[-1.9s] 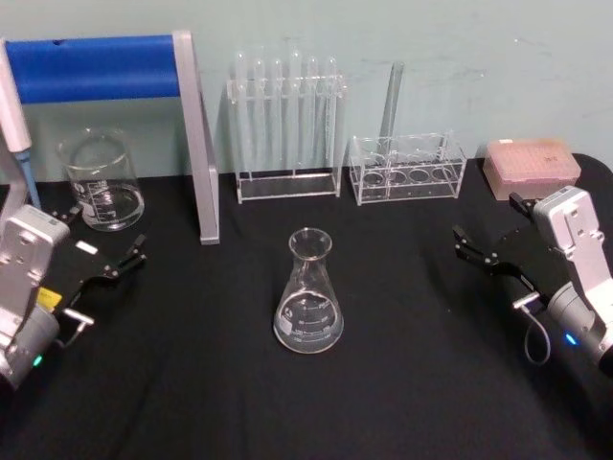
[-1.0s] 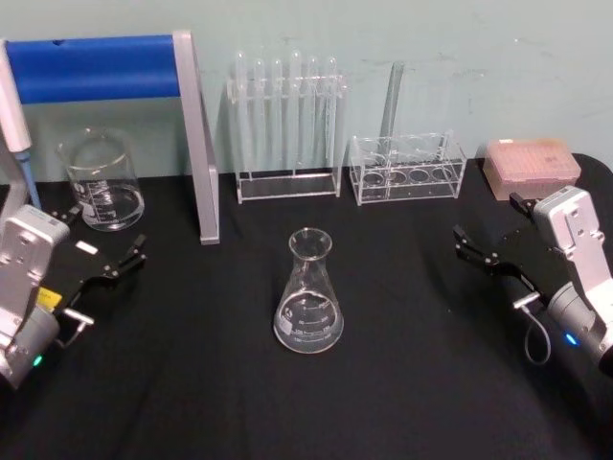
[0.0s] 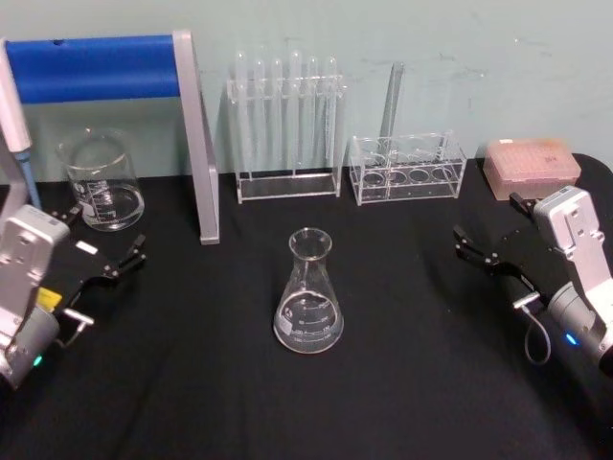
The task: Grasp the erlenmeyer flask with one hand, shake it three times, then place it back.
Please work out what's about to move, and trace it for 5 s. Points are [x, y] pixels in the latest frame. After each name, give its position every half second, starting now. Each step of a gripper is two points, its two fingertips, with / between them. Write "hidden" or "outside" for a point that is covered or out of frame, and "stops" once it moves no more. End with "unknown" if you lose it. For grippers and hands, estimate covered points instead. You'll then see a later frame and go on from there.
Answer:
glass erlenmeyer flask: [308, 296] [308, 296] [308, 296] [308, 296] [308, 296] [308, 296] [308, 296] [308, 296] [308, 296] [311, 291] [319, 278]
robot's right gripper: [461, 229]/[514, 198] [455, 240]/[508, 206] [427, 272]/[477, 237] [369, 297]/[414, 258] [334, 291]/[377, 249] [309, 284]/[350, 241] [293, 279]/[333, 236] [286, 274]/[325, 232] [284, 270]/[324, 229] [286, 267]/[320, 232] [295, 258]/[313, 240]

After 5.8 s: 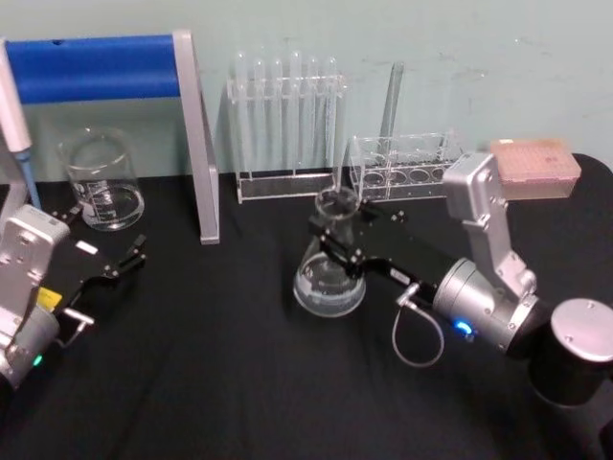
glass erlenmeyer flask: [331, 258] [338, 234] [339, 233] [320, 245] [286, 266] [253, 286] [222, 314] [275, 269] [366, 214] [381, 205] [341, 225]
robot's right gripper: [317, 218]/[337, 200] [324, 194]/[346, 176] [326, 192]/[348, 174] [324, 193]/[347, 175] [310, 201]/[332, 183] [238, 243]/[259, 220] [188, 285]/[208, 257] [249, 231]/[271, 209] [356, 168]/[380, 153] [403, 155]/[428, 143] [327, 181]/[350, 165]

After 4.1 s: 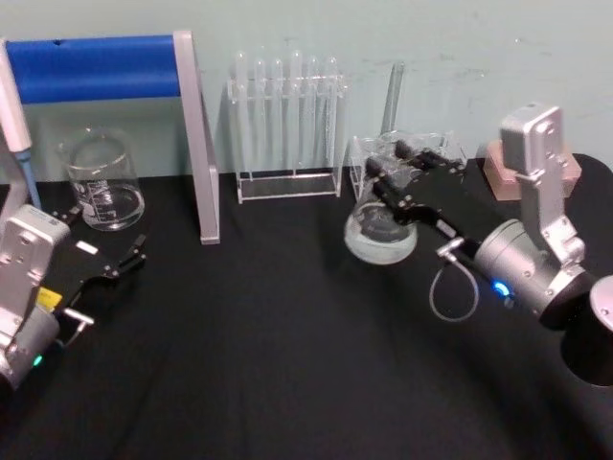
glass erlenmeyer flask: [385, 204] [380, 205] [323, 235] [258, 277] [274, 266] [335, 233] [403, 198] [366, 210] [290, 250] [246, 281] [300, 240]
robot's right gripper: [376, 161]/[400, 147] [395, 157]/[420, 145] [308, 191]/[331, 174] [231, 241]/[252, 218] [245, 233]/[267, 210] [342, 174]/[365, 158] [408, 148]/[433, 136] [358, 167]/[382, 153] [264, 210]/[286, 189] [221, 244]/[242, 220] [283, 199]/[305, 180]

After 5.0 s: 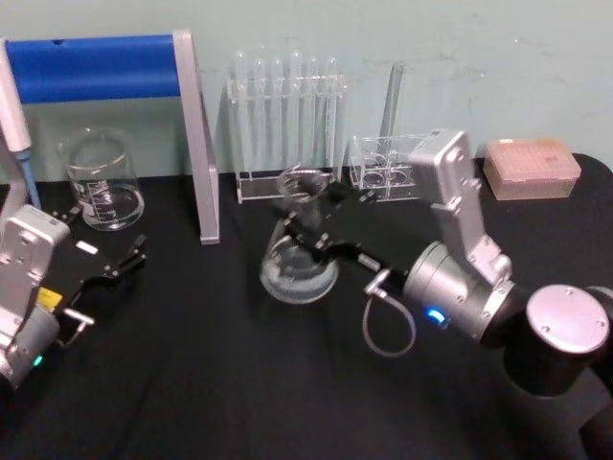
glass erlenmeyer flask: [300, 240] [380, 196] [396, 193] [376, 201] [340, 214] [333, 231] [326, 254] [323, 273] [320, 284] [319, 289] [319, 292]
robot's right gripper: [283, 199]/[305, 180] [372, 153]/[396, 139] [406, 145]/[431, 133] [362, 157]/[386, 143] [328, 171]/[351, 156] [320, 189]/[343, 173] [313, 216]/[335, 200] [310, 235]/[331, 220] [306, 245]/[327, 230] [305, 249]/[326, 234] [303, 252]/[324, 237]

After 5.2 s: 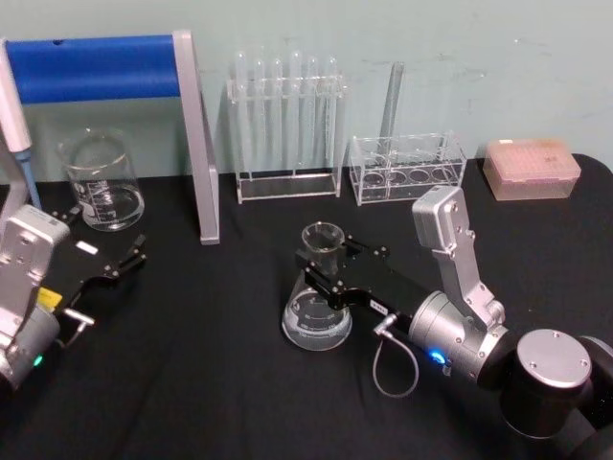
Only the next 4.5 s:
robot's right gripper: [303, 253]/[324, 237] [302, 254]/[325, 237] [292, 262]/[336, 229] [293, 266]/[338, 230] [320, 292]/[360, 249] [367, 278]/[410, 239] [410, 211]/[464, 189] [413, 214]/[468, 193] stops

